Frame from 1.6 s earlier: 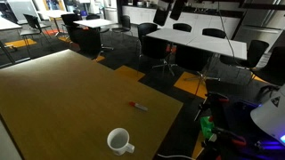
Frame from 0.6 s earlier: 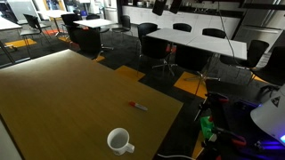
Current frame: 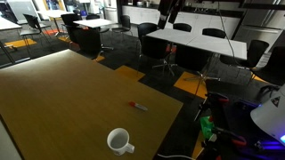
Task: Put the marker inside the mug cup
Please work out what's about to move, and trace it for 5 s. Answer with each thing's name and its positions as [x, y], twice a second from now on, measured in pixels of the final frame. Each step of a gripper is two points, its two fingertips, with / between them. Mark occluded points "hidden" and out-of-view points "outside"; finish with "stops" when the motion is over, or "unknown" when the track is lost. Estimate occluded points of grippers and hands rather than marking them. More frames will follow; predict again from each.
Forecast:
gripper: [169, 22]/[160, 27] [159, 38]/[149, 44] [155, 53]/[145, 58] [154, 59]/[145, 65] [155, 64]/[146, 70] [150, 76]/[141, 83] [145, 83]/[137, 91] [141, 89]/[133, 97] [140, 90]/[133, 98] [137, 97]/[130, 106] [136, 100]/[129, 109]

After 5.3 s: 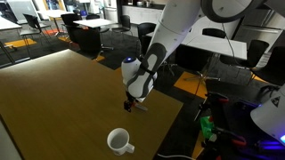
marker with red cap: [138, 106] [138, 107] [137, 107] [136, 106] [135, 101] [133, 96] [131, 94] [128, 93] [123, 91] [120, 93] [117, 95]
gripper: [137, 102]/[130, 111] [135, 105]/[131, 111] [133, 107]/[131, 109] [133, 102]/[131, 104] [131, 94]/[129, 96] [129, 91]/[127, 93] [129, 91]/[127, 94] [124, 92]/[122, 94] [118, 90]/[117, 92] [112, 92]/[113, 94] [113, 95]/[114, 97]

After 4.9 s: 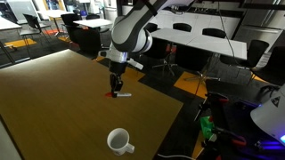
marker with red cap: [118, 95] [113, 97] [100, 104] [89, 112] [92, 117] [97, 122] [101, 128] [106, 130] [108, 131] [111, 133] [113, 141]
gripper: [113, 95]/[114, 97] [109, 97]/[111, 99] [95, 103]/[98, 105] [82, 114]/[87, 116] [85, 119]/[91, 119] [92, 125]/[98, 125] [96, 133]/[103, 131] [101, 132]/[107, 131] [103, 135]/[109, 133] [106, 135]/[112, 133] [104, 138]/[119, 132]

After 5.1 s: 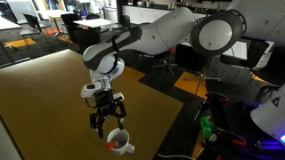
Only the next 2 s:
gripper: [102, 138]/[120, 131] [90, 140]/[113, 132] [74, 133]/[97, 130] [62, 127]/[84, 129] [62, 127]/[82, 132]

